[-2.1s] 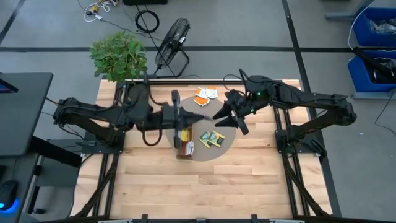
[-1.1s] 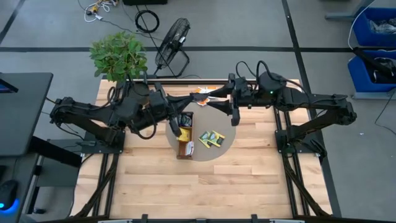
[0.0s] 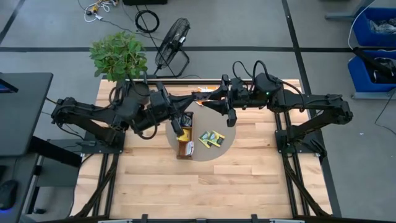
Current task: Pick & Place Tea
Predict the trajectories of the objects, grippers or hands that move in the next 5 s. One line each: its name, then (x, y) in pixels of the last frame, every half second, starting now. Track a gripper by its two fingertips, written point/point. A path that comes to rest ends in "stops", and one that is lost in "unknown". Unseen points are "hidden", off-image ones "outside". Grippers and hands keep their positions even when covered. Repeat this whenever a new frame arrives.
dark purple tea packet: (200, 95) (201, 95) (203, 93) (205, 86) (204, 81) (202, 83) (199, 87) (198, 89) (198, 89) (197, 90) (196, 92)
robot's left gripper: (195, 96)/(195, 96) (195, 95)/(195, 95) (190, 93)/(192, 96) (168, 82)/(174, 85) (172, 75)/(174, 74) (184, 91)/(186, 87) (190, 92)/(193, 86) (192, 92)/(194, 87) (193, 89)/(194, 88) (194, 89)/(194, 89) (192, 95)/(192, 95)
robot's right gripper: (202, 103)/(201, 97) (202, 101)/(201, 101) (205, 100)/(205, 99) (210, 88)/(210, 88) (209, 84)/(209, 84) (207, 86)/(207, 86) (205, 88)/(205, 88) (205, 88)/(205, 88) (205, 88)/(205, 88) (205, 89)/(205, 88) (206, 93)/(210, 85)

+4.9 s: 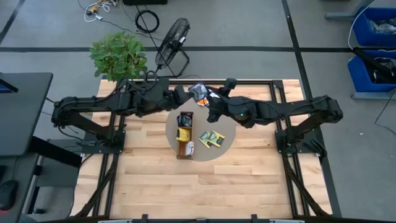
dark purple tea packet: (198, 92) (190, 96) (188, 107) (186, 115) (184, 118) stops
robot's left gripper: (194, 93)/(194, 93) (185, 99)/(185, 99) (184, 111)/(184, 111) (187, 117)/(187, 117) (185, 119)/(185, 119) (186, 118)/(186, 118) (188, 119)/(188, 119) (188, 121)/(188, 121) (190, 120)/(190, 120) (187, 119)/(191, 120) (184, 108)/(190, 110)
robot's right gripper: (205, 93)/(208, 86) (211, 94)/(216, 85) (213, 100)/(217, 92) (214, 106)/(219, 98) (214, 107)/(219, 98) (214, 107)/(218, 99) (214, 107)/(218, 99) (213, 108)/(218, 100) (213, 108)/(218, 100) (214, 108)/(218, 100) (216, 114)/(220, 106)

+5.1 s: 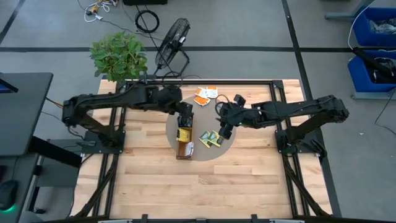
yellow-green tea packet: (216, 139) (216, 139) (216, 139) (215, 139) (215, 139) (215, 139) (212, 138) (208, 136) (206, 133) (204, 134) (199, 135)
robot's left gripper: (184, 108)/(190, 110) (185, 121)/(190, 125) (185, 123)/(190, 127) (184, 124)/(190, 128) (184, 123)/(190, 126) (184, 123)/(190, 126) (184, 123)/(190, 126) (185, 123)/(190, 128) (186, 128)/(189, 136) (193, 131)/(193, 140) (197, 132)/(195, 141)
robot's right gripper: (216, 119)/(220, 111) (217, 136)/(221, 125) (220, 141)/(223, 129) (218, 145)/(222, 134) (218, 145)/(221, 136) (219, 143)/(220, 138) (216, 139)/(216, 139) (213, 136)/(213, 136) (211, 136)/(211, 136) (211, 138)/(211, 138) (203, 139)/(203, 139)

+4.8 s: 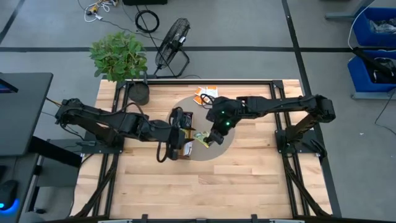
yellow-green tea packet: (200, 136) (196, 134) (196, 134) (196, 135) (197, 140) (200, 146) (204, 137) (206, 126) (206, 116) (208, 112) (213, 109)
robot's left gripper: (196, 130)/(195, 139) (198, 135)/(195, 143) (194, 128)/(193, 135) (193, 131)/(193, 131) (193, 132)/(193, 133) (198, 145)/(198, 146) (204, 140)/(204, 141) (207, 129)/(207, 130) (205, 115)/(205, 116) (204, 113)/(204, 113) (204, 112)/(204, 114)
robot's right gripper: (207, 141)/(207, 141) (200, 137)/(200, 137) (199, 137)/(199, 137) (199, 137)/(199, 137) (203, 141)/(203, 138) (212, 126)/(211, 119) (217, 129)/(217, 121) (219, 129)/(219, 122) (211, 122)/(212, 114) (209, 117)/(210, 112) (209, 116)/(209, 116)

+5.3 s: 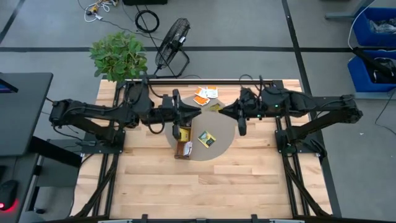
yellow-green tea packet: (216, 107) (213, 99) (211, 93) (210, 94) (209, 94) (208, 95) (208, 95) (209, 101) (199, 115) (184, 128) (182, 131)
robot's left gripper: (202, 109)/(202, 112) (195, 93)/(195, 92) (195, 99)/(196, 94) (202, 97)/(201, 89) (205, 94)/(205, 87) (206, 95)/(206, 92) (206, 94)/(206, 94) (209, 100)/(209, 100) (195, 116)/(195, 116) (177, 129)/(177, 129) (181, 131)/(181, 131)
robot's right gripper: (219, 111)/(219, 111) (222, 94)/(222, 94) (216, 95)/(216, 95) (215, 94)/(215, 94) (213, 97)/(213, 97) (213, 97)/(213, 97) (213, 97)/(213, 97) (214, 107)/(218, 102) (227, 109)/(232, 101) stops

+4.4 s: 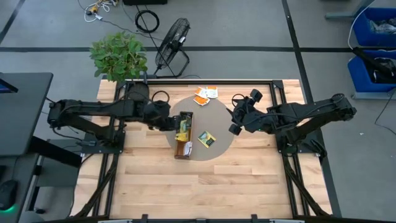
robot's left gripper: (179, 128)/(179, 128) (179, 130)/(179, 130) (183, 135)/(183, 135) (181, 134)/(181, 134) (181, 134)/(182, 134) (185, 131)/(189, 131) (187, 121)/(190, 123) (186, 132)/(188, 134) (183, 142)/(184, 145) stops
robot's right gripper: (227, 108)/(232, 100) (226, 108)/(232, 100) (226, 108)/(231, 100) (226, 109)/(231, 100) (226, 109)/(231, 100) (225, 109)/(231, 101) (215, 125)/(218, 116) (207, 142)/(207, 131) (208, 146)/(209, 134) (211, 147)/(212, 137) (211, 145)/(212, 140)

